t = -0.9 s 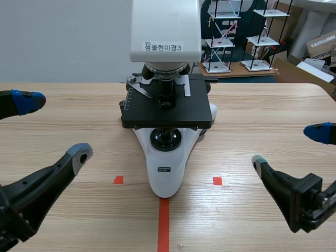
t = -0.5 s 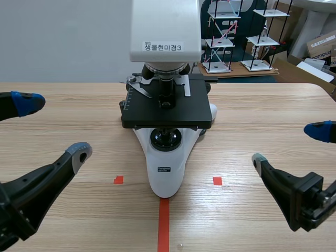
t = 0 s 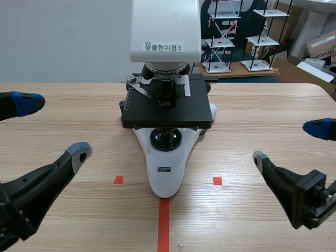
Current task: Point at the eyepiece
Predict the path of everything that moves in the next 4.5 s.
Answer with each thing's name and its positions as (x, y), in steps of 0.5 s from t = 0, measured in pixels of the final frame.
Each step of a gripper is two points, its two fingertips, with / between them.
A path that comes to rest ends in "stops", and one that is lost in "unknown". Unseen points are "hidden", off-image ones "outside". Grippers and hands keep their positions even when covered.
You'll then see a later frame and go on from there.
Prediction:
robot's right gripper: (263, 155)/(310, 127) (294, 58)/(295, 58) outside outside outside stops

